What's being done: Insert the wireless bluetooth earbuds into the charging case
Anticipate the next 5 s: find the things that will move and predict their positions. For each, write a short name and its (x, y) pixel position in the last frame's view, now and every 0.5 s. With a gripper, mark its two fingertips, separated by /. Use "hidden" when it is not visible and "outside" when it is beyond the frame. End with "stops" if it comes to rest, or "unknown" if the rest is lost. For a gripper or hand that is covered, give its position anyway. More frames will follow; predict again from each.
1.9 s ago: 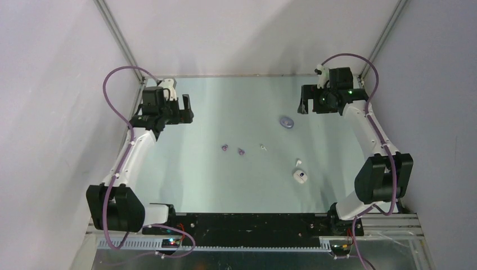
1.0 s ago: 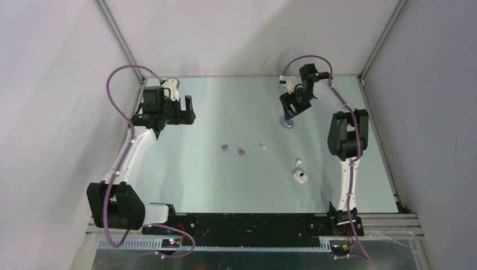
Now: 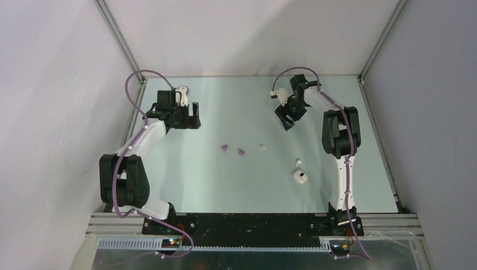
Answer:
purple charging case: (286, 122) (285, 122) (272, 101) (253, 75) (249, 70) (247, 71) (246, 75) (240, 89) (238, 96) stops
robot's left gripper: (182, 124)/(200, 124) (185, 123)/(202, 124) (202, 90)/(218, 94) (229, 68)/(239, 76) (237, 69)/(247, 78) (243, 70)/(249, 75) (247, 72)/(250, 76) (235, 91)/(237, 95) (237, 95)/(237, 100) (237, 95)/(238, 100) (236, 91)/(238, 101)
robot's right gripper: (286, 129)/(293, 121) (287, 128)/(292, 122) (274, 108)/(278, 98) (252, 80)/(259, 69) (247, 76)/(254, 64) (245, 78)/(252, 66) (242, 85)/(253, 65) (255, 93)/(261, 71) (246, 108)/(248, 96) (241, 103)/(242, 96) (242, 100)/(243, 94)

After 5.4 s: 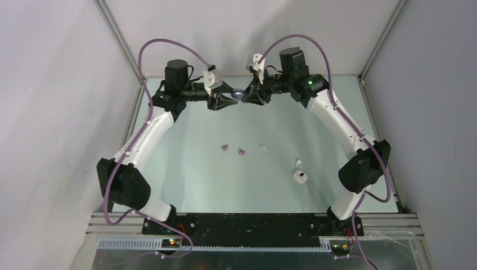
purple charging case: (238, 94) (238, 94) (241, 93) (242, 87) (237, 80) (212, 84) (204, 91) (202, 97) stops
robot's left gripper: (237, 92)/(238, 101) (238, 95)/(239, 101) (239, 96)/(240, 101) (240, 93)/(241, 98) (237, 84)/(239, 87) (210, 87)/(213, 90) (205, 99)/(208, 101) (203, 104)/(207, 105) stops
robot's right gripper: (242, 100)/(243, 94) (242, 100)/(243, 94) (245, 95)/(249, 85) (250, 84)/(256, 74) (263, 95)/(268, 87) (251, 127)/(252, 125) (245, 148)/(247, 147) (243, 153)/(245, 152) (242, 151)/(244, 150) (240, 151)/(243, 150) (245, 146)/(245, 146)

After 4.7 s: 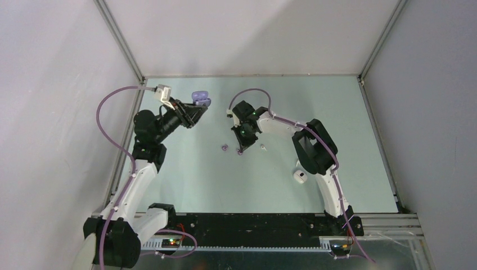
purple charging case: (200, 98) (203, 99) (216, 99) (232, 85) (236, 83) stops
purple earbud: (239, 151) (244, 142) hidden hidden (247, 76) (243, 78) (241, 78) (241, 79) (240, 80) (239, 81) (239, 85)
robot's left gripper: (202, 105)/(206, 106) (203, 105)/(206, 106) (217, 103)/(220, 105) (232, 89)/(235, 91) stops
robot's right gripper: (242, 150)/(242, 150) (246, 133)/(246, 133) (258, 87)/(258, 87) (252, 76)/(252, 76) (247, 73)/(247, 73) (242, 75)/(242, 75) (243, 75)/(243, 75) (243, 75)/(243, 75) (243, 76)/(243, 76) (241, 78)/(241, 78) (239, 84)/(241, 80)

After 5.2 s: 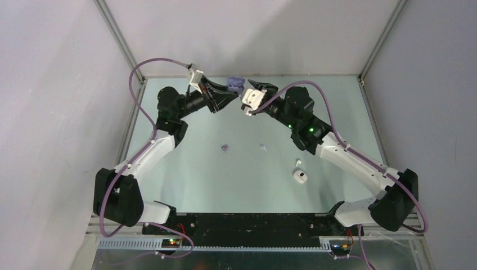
purple charging case: (236, 84) (237, 89) (231, 93) (210, 91) (194, 95) (190, 99) stops
purple earbud: (238, 87) (240, 93) (235, 96) (214, 94) (198, 99) (194, 102) stops
robot's left gripper: (236, 90)/(238, 93) (236, 94)/(238, 98) (236, 98)/(237, 103) (208, 95)/(211, 99) (193, 101)/(197, 103) (190, 105)/(194, 107) stops
robot's right gripper: (244, 89)/(248, 81) (251, 81)/(259, 67) (247, 93)/(251, 82) (245, 113)/(247, 108) (230, 134)/(231, 131) (224, 140)/(225, 137) (224, 145)/(224, 141) (225, 147)/(224, 144) (224, 146)/(224, 143) (225, 148)/(225, 145) (225, 149)/(225, 149)

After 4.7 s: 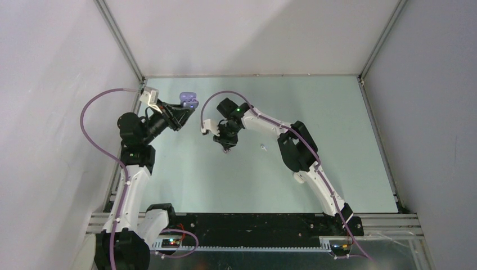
purple charging case: (189, 100) (189, 101) (197, 95) (222, 83) (229, 82) (226, 79) (225, 81) (225, 81) stops
purple earbud: (192, 104) (193, 104) (200, 99) (225, 87) (231, 85) (229, 83) hidden hidden hidden hidden hidden
purple earbud: (226, 150) (227, 150) hidden (240, 75) (236, 74) (228, 76) (223, 79) (222, 80) (221, 80) stops
robot's left gripper: (189, 106)/(193, 107) (190, 106)/(194, 108) (198, 101)/(201, 102) (223, 87)/(226, 89) (229, 88)/(232, 90) (227, 85)/(230, 88) (227, 86)/(230, 90) (227, 86)/(230, 90) stops
robot's right gripper: (225, 149)/(225, 147) (225, 148)/(225, 148) (236, 107)/(236, 107) (243, 68)/(243, 68) (239, 70)/(239, 70) (230, 72)/(230, 72) (224, 75)/(224, 75) (223, 74)/(223, 74) (221, 75)/(221, 75) (220, 77)/(220, 77) (220, 82)/(221, 80)

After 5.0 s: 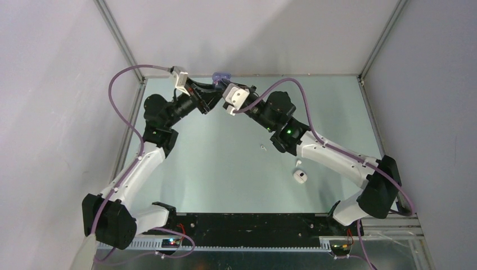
purple charging case: (221, 80) (223, 87) (228, 108) (229, 116) (231, 121) (230, 125) (224, 129) stops
purple earbud: hidden (227, 91) (231, 112) hidden hidden hidden hidden hidden hidden hidden hidden
purple earbud: (218, 83) (220, 90) (224, 110) hidden hidden hidden hidden hidden hidden hidden hidden
white charging case: (300, 176) (300, 176) (300, 176) (300, 176) (300, 176) (300, 176) (300, 176) (300, 176) (300, 176) (296, 178) (289, 183)
robot's left gripper: (223, 87)/(226, 89) (223, 93)/(226, 96) (226, 112)/(228, 117) (225, 116)/(227, 121) (226, 115)/(229, 117) (229, 129)/(232, 128) (223, 134)/(227, 132) (202, 133)/(214, 129) (194, 109)/(206, 109) stops
robot's right gripper: (220, 82)/(221, 80) (226, 96)/(232, 83) (240, 110)/(246, 86) (229, 127)/(229, 106) (253, 117)/(266, 96) (274, 137)/(289, 124) (281, 143)/(296, 133) (305, 162)/(314, 147) (316, 170)/(317, 153) (299, 174)/(296, 155) (292, 175)/(287, 158)

